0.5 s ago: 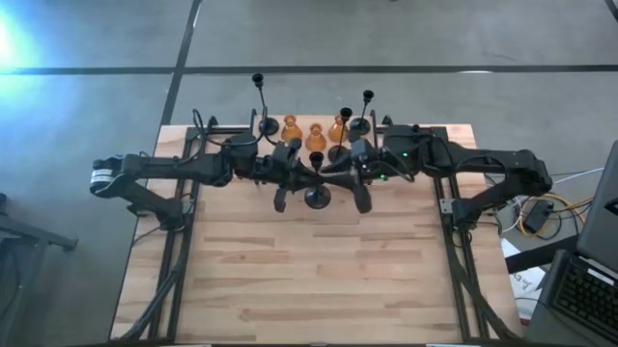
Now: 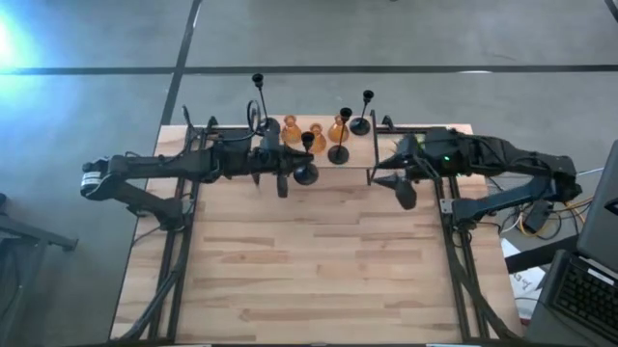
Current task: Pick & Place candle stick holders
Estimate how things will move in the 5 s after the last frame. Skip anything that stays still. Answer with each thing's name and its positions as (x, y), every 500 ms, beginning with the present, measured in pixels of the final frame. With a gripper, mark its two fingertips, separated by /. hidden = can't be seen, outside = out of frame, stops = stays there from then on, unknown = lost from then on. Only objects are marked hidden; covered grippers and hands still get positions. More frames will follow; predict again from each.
short black candlestick holder: (306, 161) (301, 155) (296, 148) (292, 142) stops
robot's left gripper: (312, 154)/(312, 155) (300, 135)/(300, 136) (290, 135)/(291, 135) (295, 135)/(296, 135) (296, 134)/(297, 135) (296, 135)/(297, 136) (296, 136)/(298, 137) (295, 136)/(298, 139) (296, 136)/(299, 139) (293, 135)/(299, 141) (271, 134)/(278, 142)
robot's right gripper: (372, 183)/(373, 170) (388, 175)/(391, 169) (394, 169)/(397, 164) stops

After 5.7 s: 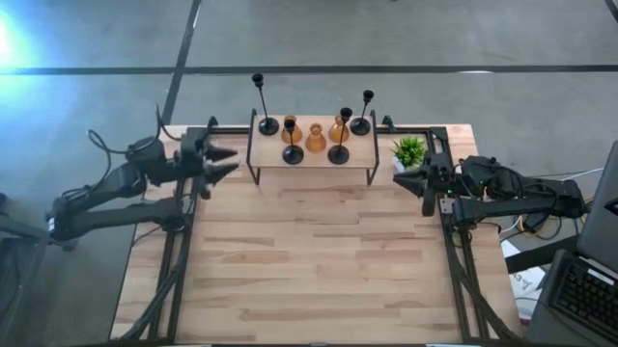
robot's left gripper: (238, 150)/(240, 161) (234, 174)/(236, 186) (241, 170)/(241, 184) (241, 189)/(239, 202) (239, 193)/(238, 206) (239, 193)/(239, 205) (240, 194)/(239, 206) (244, 213)/(239, 225) stops
robot's right gripper: (393, 180)/(393, 177) (391, 186)/(391, 186) (388, 184)/(388, 184) (389, 196)/(389, 196) stops

